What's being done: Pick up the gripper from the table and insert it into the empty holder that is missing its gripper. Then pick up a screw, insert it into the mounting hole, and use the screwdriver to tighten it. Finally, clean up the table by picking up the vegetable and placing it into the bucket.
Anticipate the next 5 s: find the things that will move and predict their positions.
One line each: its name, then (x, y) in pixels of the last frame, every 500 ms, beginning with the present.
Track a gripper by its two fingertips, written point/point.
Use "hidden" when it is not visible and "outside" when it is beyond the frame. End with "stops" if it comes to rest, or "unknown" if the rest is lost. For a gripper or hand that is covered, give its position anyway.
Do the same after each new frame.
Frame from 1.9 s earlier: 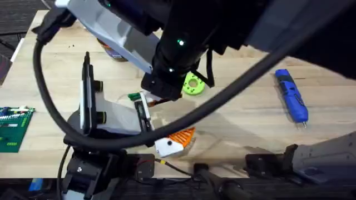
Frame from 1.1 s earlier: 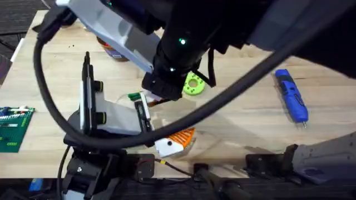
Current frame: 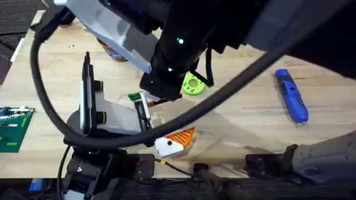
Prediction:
small black screw: hidden hidden hidden hidden hidden (155, 94) (156, 96) (159, 109) stops
left gripper: (182, 95)/(195, 128) (182, 95)/(195, 128) (182, 95)/(195, 128) (182, 95)/(195, 128) (182, 95)/(195, 128) (182, 95)/(195, 128) (183, 97)/(194, 125) (188, 109)/(189, 112) stops
right gripper: (154, 94)/(156, 92) (154, 94)/(157, 92) (154, 94)/(157, 92) (153, 94)/(157, 92) (153, 92)/(161, 88) (153, 88)/(168, 78) (202, 48)/(240, 33) (271, 34)/(312, 30) (293, 61)/(331, 63) (291, 72)/(326, 71) (284, 70)/(316, 71)

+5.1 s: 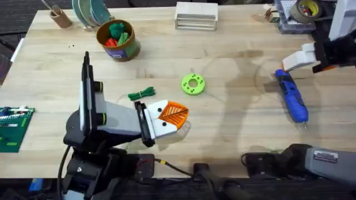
blue electric screwdriver: (292, 97) (292, 97) (292, 97) (292, 97) (292, 96) (292, 96) (292, 97) (291, 96) (290, 95) (290, 93) (300, 82)
right gripper: (283, 69)/(314, 71) (273, 85)/(303, 82) (270, 89)/(298, 84) (271, 90)/(297, 85) (271, 90)/(297, 85) (271, 88)/(296, 84) (272, 87)/(294, 83) (273, 85)/(291, 82) (275, 83)/(290, 80) (276, 80)/(291, 78) (288, 67)/(302, 65)

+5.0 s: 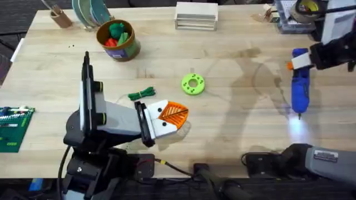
blue electric screwdriver: (300, 82) (311, 62) (315, 47) (278, 26) (216, 19) (164, 34) (154, 49) (157, 52) (156, 51) (156, 52) (157, 55)
right gripper: (288, 67)/(302, 65) (304, 44)/(317, 43) (316, 24)/(329, 23) (284, 6)/(298, 5) (214, 3)/(225, 0) (151, 28)/(165, 6) (137, 47)/(153, 16) (140, 50)/(156, 21) (140, 49)/(156, 22) (139, 48)/(156, 22) (140, 50)/(156, 25)

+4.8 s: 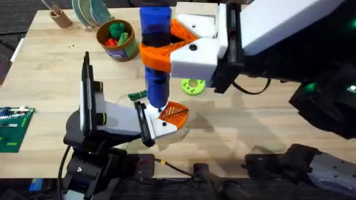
blue electric screwdriver: (156, 54) (157, 57) (162, 50) (191, 26) (228, 31) (231, 47) (232, 56) (234, 54) stops
small black screw: (160, 110) (160, 111) (160, 111) (160, 111) (160, 111) (160, 111) (159, 109) (157, 100) (147, 91) (125, 81) hidden
left gripper: (188, 109)/(189, 111) (188, 109)/(189, 111) (188, 110)/(189, 112) (188, 110)/(189, 112) (188, 110)/(189, 112) (188, 110)/(189, 112) (187, 108)/(189, 114) (184, 101)/(193, 124) (174, 92)/(190, 121) (152, 81)/(177, 99) (133, 68)/(165, 81)
right gripper: (140, 49)/(156, 24) (141, 51)/(157, 27) (147, 42)/(162, 21) (180, 8)/(190, 3) (213, 28)/(225, 20) (213, 54)/(225, 42) (212, 66)/(225, 51) (218, 57)/(226, 39) (223, 51)/(229, 33) (228, 51)/(234, 36) (234, 56)/(239, 51)

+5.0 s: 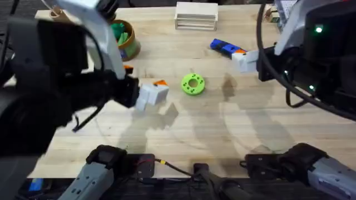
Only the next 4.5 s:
green toy vegetable bundle: hidden hidden hidden hidden (142, 96) hidden hidden hidden (104, 34) (101, 33)
left gripper: (133, 68)/(165, 81) (143, 77)/(166, 91) (144, 83)/(159, 99) (144, 88)/(153, 99) (140, 81)/(145, 88) (129, 56)/(134, 63) (119, 36)/(123, 41) (111, 32)/(118, 38) (102, 26)/(113, 32) (89, 15)/(116, 18)
right gripper: (234, 56)/(239, 51) (242, 59)/(245, 55) (243, 60)/(246, 56) (243, 61)/(246, 57) (243, 61)/(246, 58) (243, 61)/(246, 58) (243, 61)/(246, 58) (243, 60)/(246, 57) (243, 61)/(247, 58) (244, 66)/(247, 63)

